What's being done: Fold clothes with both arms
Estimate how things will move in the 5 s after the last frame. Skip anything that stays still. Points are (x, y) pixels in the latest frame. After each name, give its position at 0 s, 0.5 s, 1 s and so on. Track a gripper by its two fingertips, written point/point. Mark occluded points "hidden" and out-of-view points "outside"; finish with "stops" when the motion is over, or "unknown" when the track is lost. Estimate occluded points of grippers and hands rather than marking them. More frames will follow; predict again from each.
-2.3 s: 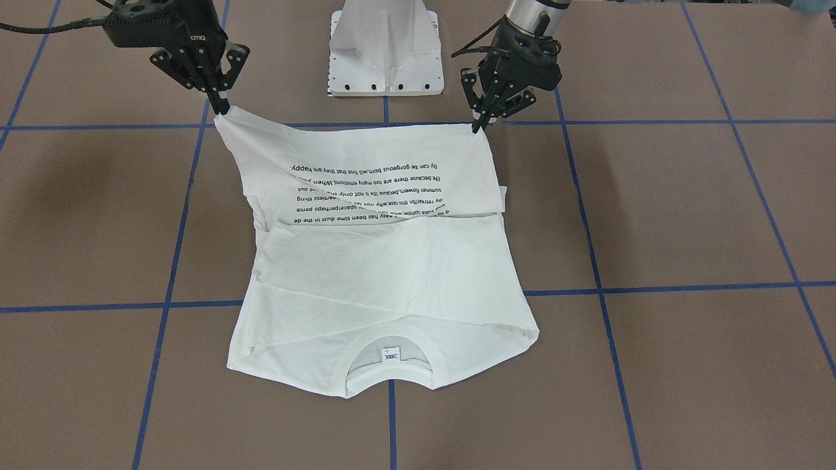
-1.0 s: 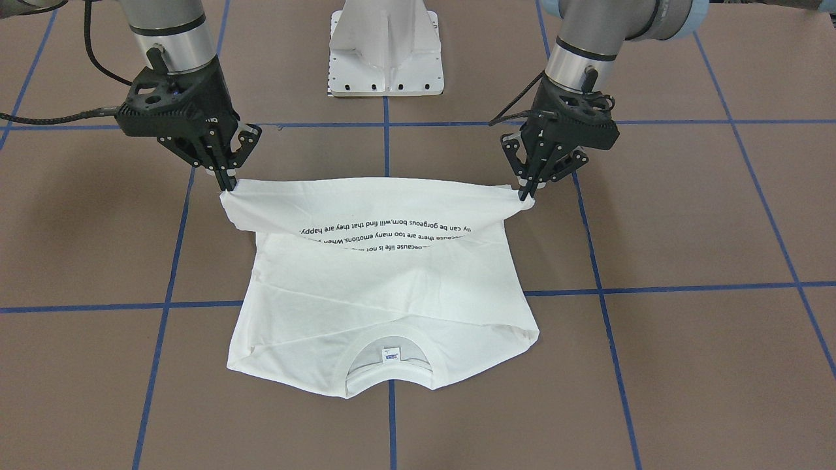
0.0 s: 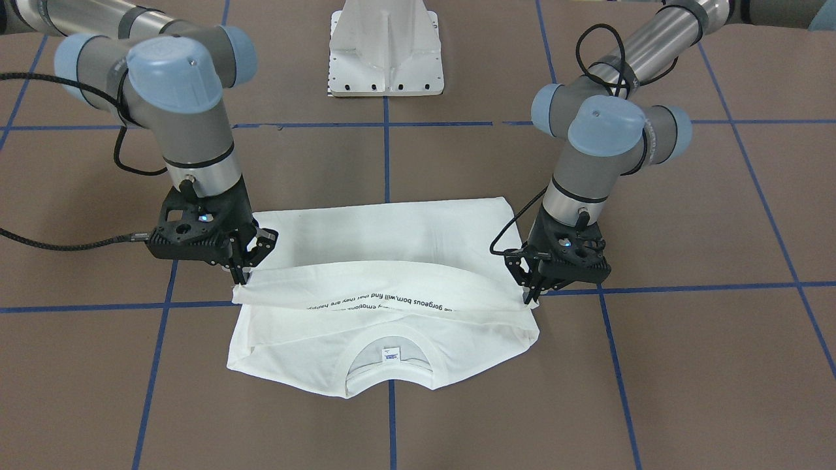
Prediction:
white T-shirt: (384, 294) (384, 294) (384, 294) (384, 294) (385, 294) (385, 294) (385, 294) (396, 291) (411, 287) (425, 284) (446, 294)
robot's left gripper: (529, 301)/(527, 301) (528, 309)/(527, 309) (527, 308)/(526, 308) (535, 309)/(524, 307) (555, 282)/(505, 269) (528, 222)/(489, 211) (515, 214)/(484, 206) (511, 213)/(484, 207) (496, 209)/(495, 209) (544, 219)/(543, 219) (634, 308)/(633, 308)
robot's right gripper: (243, 280)/(241, 280) (237, 313)/(236, 313) (229, 318)/(228, 318) (235, 320)/(216, 319) (252, 314)/(196, 314) (254, 311)/(195, 310) (254, 311)/(195, 310) (254, 311)/(196, 310) (254, 311)/(195, 310) (254, 311)/(196, 310) (261, 308)/(202, 307)

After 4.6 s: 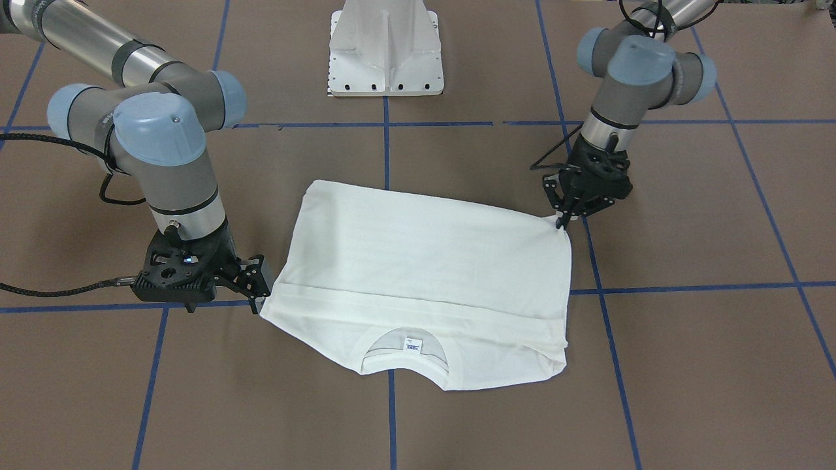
white T-shirt: (427, 283) (449, 296) (471, 308) (493, 321) (496, 322) (496, 322) (496, 322) (495, 322) (493, 321) (468, 304) (443, 288)
robot's left gripper: (557, 227)/(556, 227) (636, 319)/(635, 319) (635, 378)/(634, 378) (654, 379)/(614, 369) (666, 370)/(613, 356) (667, 369)/(613, 355) (669, 367)/(615, 353) (671, 364)/(618, 350) (671, 364)/(618, 350) (672, 359)/(620, 345) (671, 357)/(619, 343)
robot's right gripper: (254, 311)/(196, 310) (263, 306)/(205, 306) (307, 288)/(252, 290) (383, 289)/(332, 289) (406, 303)/(366, 304) (395, 297)/(363, 298) (386, 296)/(363, 296) (383, 293)/(364, 293) (368, 290)/(367, 290) (341, 236)/(340, 236) (339, 176)/(338, 176)

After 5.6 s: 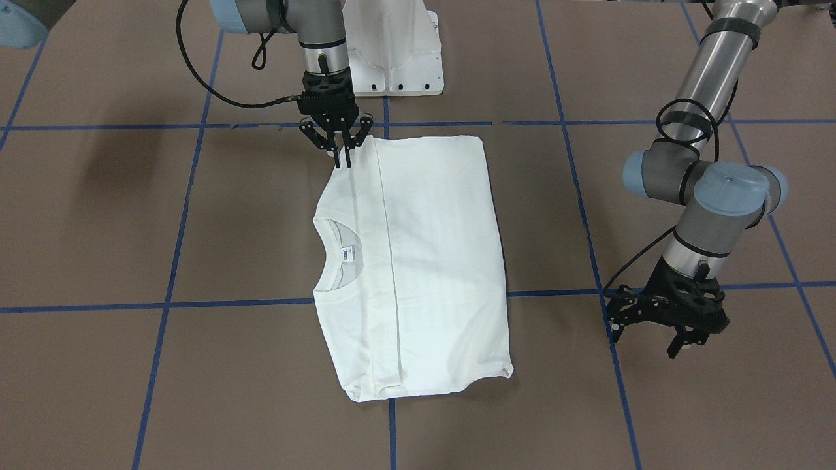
robot's left gripper: (668, 356)/(615, 341) (665, 354)/(614, 339) (666, 354)/(614, 339) (666, 354)/(614, 339) (666, 354)/(614, 339) (665, 354)/(613, 339) (664, 354)/(612, 338) (662, 353)/(610, 336) (633, 294)/(587, 278) (565, 193)/(528, 177) (510, 158)/(483, 149)
robot's right gripper: (348, 168)/(341, 168) (378, 197)/(335, 200) (406, 238)/(359, 239) (397, 248)/(352, 248) (387, 250)/(343, 249) (357, 259)/(311, 259) (281, 254)/(232, 255) (319, 227)/(269, 231) (346, 185)/(299, 195) (338, 171)/(295, 180) (339, 170)/(297, 178)

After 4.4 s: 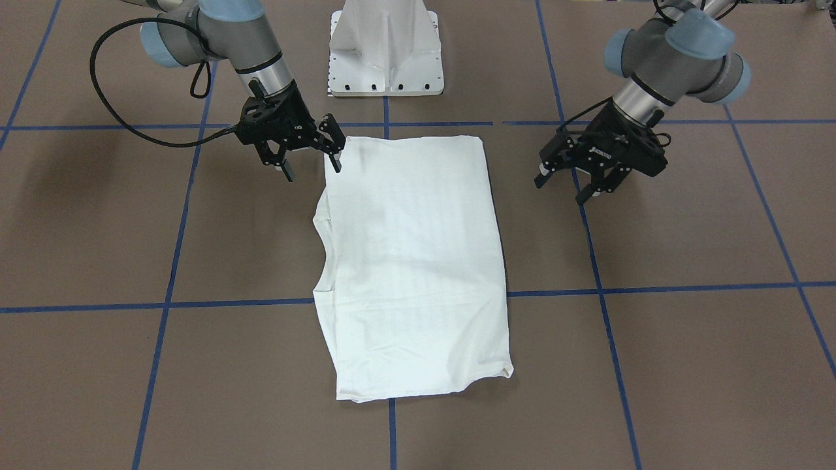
robot's left gripper: (577, 206)/(538, 190) (515, 159)/(486, 150) (496, 156)/(475, 151) (484, 148)/(463, 142) (480, 148)/(459, 142) (481, 150)/(460, 144) (473, 150)/(462, 147) (464, 146)/(463, 146) stops
robot's right gripper: (338, 172)/(295, 181) (339, 170)/(297, 178) (339, 170)/(297, 178) (340, 170)/(297, 178) (339, 169)/(297, 178) (339, 170)/(297, 178) (340, 169)/(298, 177) (351, 161)/(313, 162) (360, 151)/(325, 143) (366, 150)/(333, 138) (370, 150)/(337, 137)

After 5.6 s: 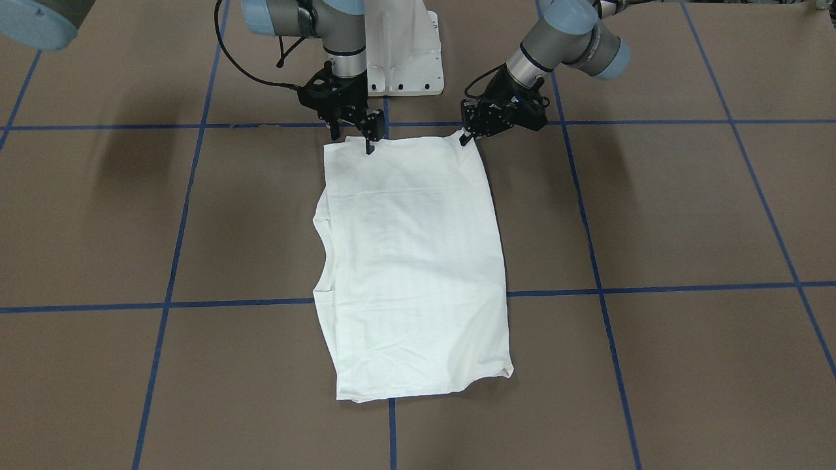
white T-shirt: (414, 269) (414, 269) (414, 269) (414, 269) (414, 268) (411, 209) (410, 170) (413, 179) (417, 196) (421, 215) (421, 215)
robot's left gripper: (463, 145)/(461, 145) (463, 145)/(462, 145) (463, 145)/(462, 145) (462, 144)/(461, 144) (460, 141)/(459, 141) (449, 99)/(448, 99) (449, 30)/(448, 30) (468, 78)/(466, 78) (492, 164)/(490, 163) (501, 214)/(500, 214) (503, 219)/(502, 219)
robot's right gripper: (370, 153)/(337, 141) (369, 154)/(340, 142) (373, 155)/(352, 146) (374, 156)/(356, 148) (364, 149)/(361, 148) (352, 121)/(349, 119) (330, 57)/(327, 56) (357, 100)/(353, 99) (377, 178)/(373, 177) (400, 234)/(396, 233) (397, 248)/(393, 247)

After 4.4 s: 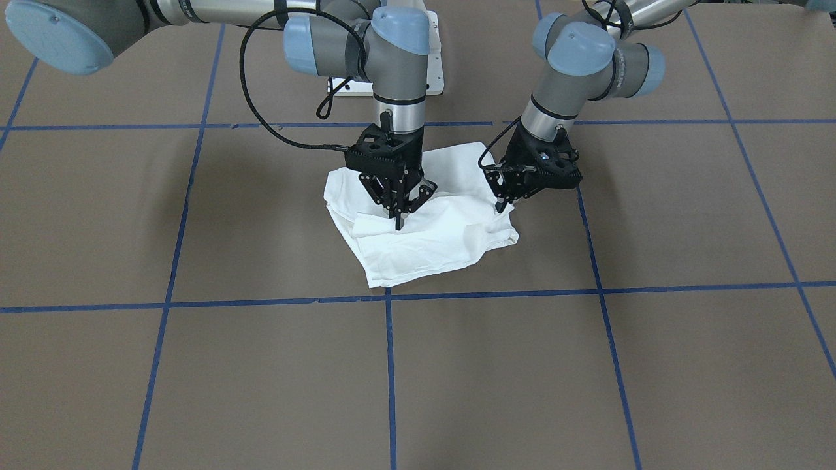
white T-shirt: (421, 215) (421, 215) (421, 215) (421, 215) (421, 215) (421, 215) (421, 216) (425, 219) (433, 223) (441, 228) (447, 231)
robot's left gripper: (501, 210)/(499, 210) (503, 218)/(501, 218) (505, 221)/(504, 221) (510, 224)/(500, 224) (559, 233)/(518, 223) (596, 238)/(548, 223) (597, 236)/(549, 221) (585, 231)/(538, 219) (529, 213)/(485, 206) (523, 226)/(480, 224) (577, 278)/(530, 282)
robot's right gripper: (398, 228)/(394, 227) (397, 246)/(394, 245) (395, 252)/(391, 251) (402, 254)/(383, 249) (428, 245)/(383, 237) (432, 230)/(388, 226) (411, 278)/(365, 271) (388, 326)/(336, 317) (381, 319)/(327, 313) stops

